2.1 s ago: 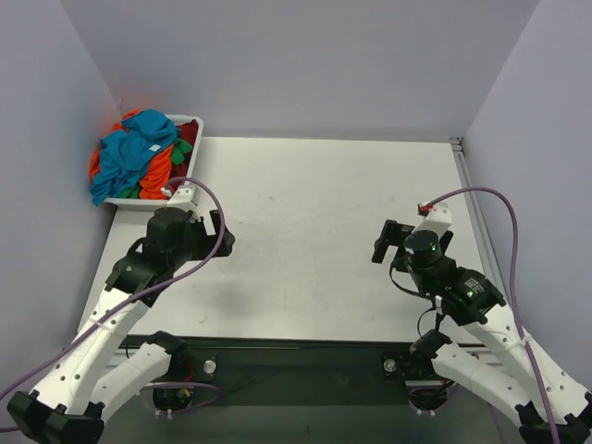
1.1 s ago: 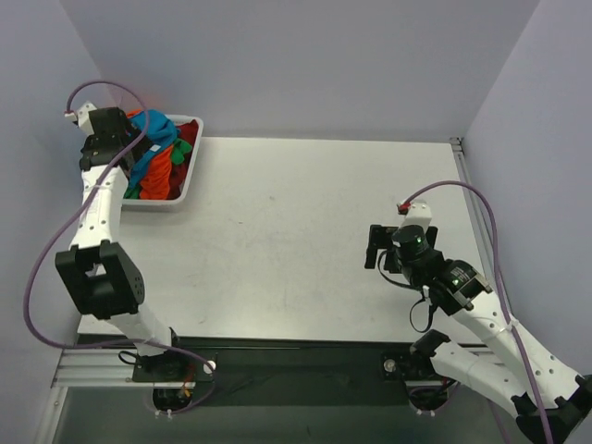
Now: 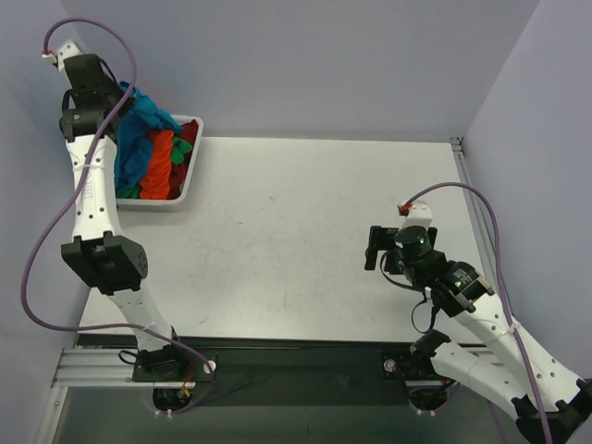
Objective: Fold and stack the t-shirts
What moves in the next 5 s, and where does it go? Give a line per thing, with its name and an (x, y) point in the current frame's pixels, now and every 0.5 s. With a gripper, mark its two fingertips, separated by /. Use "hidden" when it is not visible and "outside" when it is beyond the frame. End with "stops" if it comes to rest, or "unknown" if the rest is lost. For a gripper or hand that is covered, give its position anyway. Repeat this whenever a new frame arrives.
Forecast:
teal t-shirt: (134, 137) (248, 199) (288, 229) (289, 229) (295, 231) (307, 236) (296, 242) (297, 242) (300, 242) (305, 252) (305, 252)
robot's left gripper: (124, 101)/(126, 99) (263, 139)/(265, 139) (277, 237)/(300, 237) (226, 248)/(243, 241) (229, 257)/(230, 256) (235, 266)/(235, 266) (233, 281)/(233, 281) (233, 281)/(233, 281) (229, 279)/(229, 279) (214, 276)/(232, 267) (209, 269)/(224, 262)
robot's right gripper: (366, 252)/(405, 252) (369, 250)/(407, 251) (362, 260)/(397, 266) (334, 260)/(365, 267) (356, 249)/(361, 252) (398, 211)/(410, 222) (349, 236)/(366, 240) (346, 241)/(350, 242) (394, 254)/(398, 256) (399, 272)/(409, 279) (356, 273)/(370, 275)

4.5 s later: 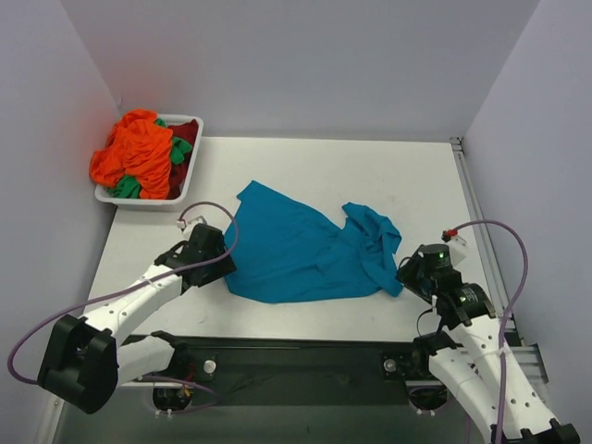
teal t-shirt: (305, 252) (305, 252) (307, 252) (312, 252) (314, 252) (314, 252) (313, 251) (309, 251) (294, 259) (291, 260) (287, 263)
robot's left gripper: (214, 276)/(232, 267) (209, 269)/(224, 262) (235, 247)/(235, 247) (266, 249)/(280, 247) (241, 249)/(259, 245) (246, 254)/(256, 251) (251, 250)/(253, 250) (245, 244)/(245, 244) (221, 270)/(224, 269) (212, 272)/(212, 272) (193, 288)/(193, 288)
robot's right gripper: (399, 272)/(409, 279) (356, 273)/(370, 275) (361, 274)/(373, 277) (362, 272)/(374, 275) (361, 273)/(373, 276) (361, 276)/(373, 279) (361, 277)/(373, 279) (364, 274)/(375, 278) (363, 276)/(375, 279) (361, 276)/(373, 279) (341, 257)/(358, 259)

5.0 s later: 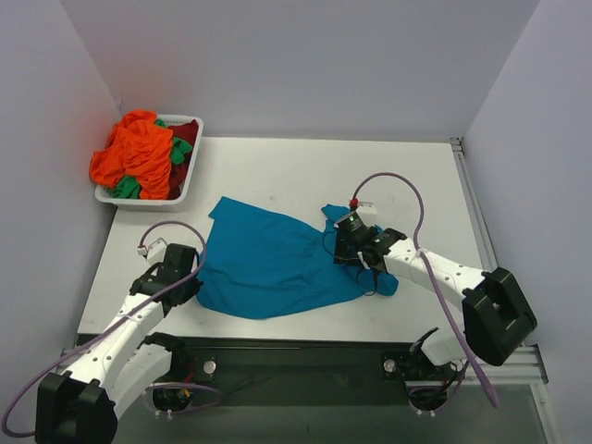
teal t-shirt: (287, 263) (294, 230) (301, 197) (299, 198) (298, 217) (298, 227) (298, 230) (297, 232) (296, 234) (296, 239) (296, 240)
robot's left gripper: (193, 288)/(193, 288) (207, 282)/(207, 282) (240, 197)/(240, 197) (221, 222)/(221, 222) (205, 265)/(205, 265) (200, 273)/(200, 273) (202, 277)/(202, 277) (198, 274)/(198, 274) (191, 277)/(191, 277) (192, 284)/(192, 284) (193, 283)/(193, 283)
robot's right gripper: (341, 257)/(358, 258) (353, 259)/(356, 260) (345, 184)/(348, 185) (366, 182)/(369, 183) (392, 264)/(395, 265) (409, 269)/(412, 272) (391, 255)/(410, 267) (381, 250)/(397, 255) (392, 252)/(406, 259) (388, 258)/(403, 265) (379, 260)/(391, 264)

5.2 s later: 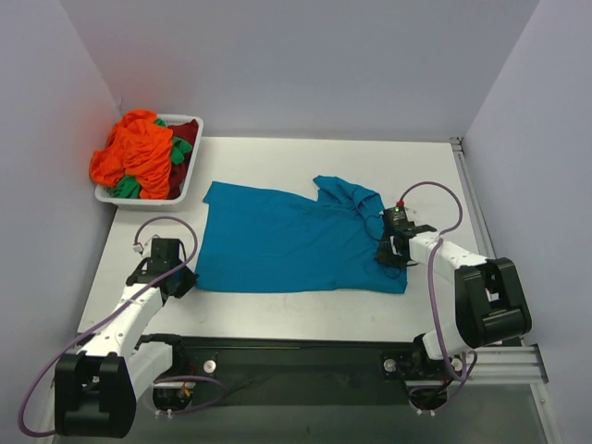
teal t-shirt: (296, 240) (296, 240) (296, 240) (296, 240) (296, 240) (296, 240) (296, 240) (297, 238) (307, 225) (326, 210) (324, 210)
robot's left gripper: (194, 283)/(194, 283) (194, 283)/(194, 283) (194, 283)/(194, 283) (195, 283)/(195, 283) (195, 282)/(195, 282) (196, 281)/(196, 281) (196, 281)/(196, 281) (197, 281)/(197, 281) (185, 220)/(185, 220) (138, 133)/(138, 133) (179, 96)/(179, 96)
robot's right gripper: (380, 261)/(387, 263) (379, 258)/(388, 261) (380, 264)/(390, 267) (383, 263)/(387, 264) (383, 260)/(388, 261) (392, 267)/(402, 272) (404, 273)/(416, 282) (399, 267)/(401, 269) (426, 204)/(429, 206) (496, 165)/(499, 167) (459, 118)/(461, 121)

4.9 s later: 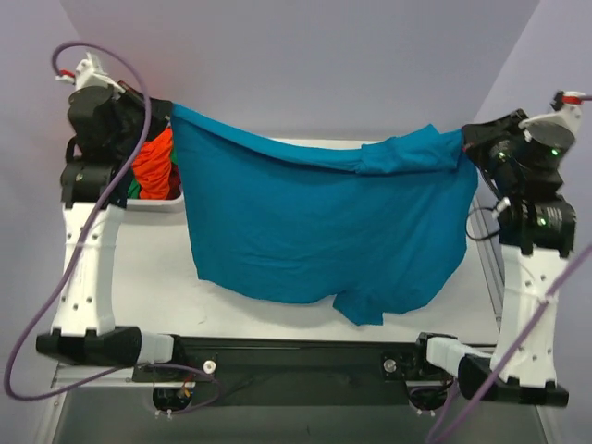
teal t-shirt: (324, 221) (323, 139) (320, 154) (320, 192) (321, 207) (324, 207) (325, 204) (325, 203) (325, 203) (326, 210) (327, 224)
robot's left gripper: (170, 103)/(170, 103) (175, 50)/(175, 50) (203, 162)/(203, 162) (207, 223)/(207, 223) (201, 240)/(201, 240) (205, 243)/(205, 243) (215, 216)/(215, 216) (216, 216)/(216, 216) (216, 219)/(216, 219) (212, 231)/(212, 231) (206, 254)/(206, 254)
robot's right gripper: (467, 126)/(470, 129) (462, 45)/(464, 48) (421, 179)/(423, 181) (411, 229)/(413, 231) (422, 245)/(424, 247) (421, 244)/(424, 246) (407, 212)/(425, 230) (402, 256)/(414, 268) (397, 257)/(401, 261) (404, 258)/(407, 260) (403, 289)/(405, 291)

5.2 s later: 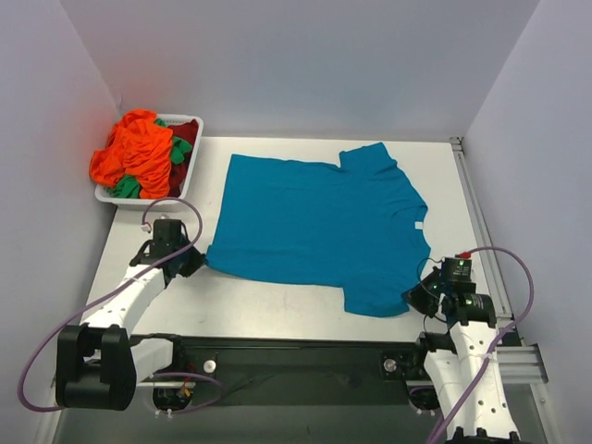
teal t-shirt: (327, 228) (327, 229) (327, 220) (327, 213) (327, 210) stops
robot's left gripper: (205, 261)/(205, 261) (205, 263)/(205, 263) (217, 235)/(217, 235) (222, 223)/(222, 223) (220, 215)/(220, 215) (220, 211)/(220, 211) (222, 209)/(223, 209) (213, 215)/(223, 205) (215, 246)/(222, 239) (216, 246)/(223, 239) (218, 241)/(218, 241)
robot's right gripper: (403, 296)/(405, 298) (406, 296)/(408, 298) (408, 261)/(410, 264) (406, 239)/(408, 242) (409, 231)/(412, 234) (410, 227)/(412, 229) (407, 226)/(413, 232) (410, 238)/(419, 248) (415, 265)/(421, 273) (414, 268)/(421, 276) (419, 271)/(421, 274)

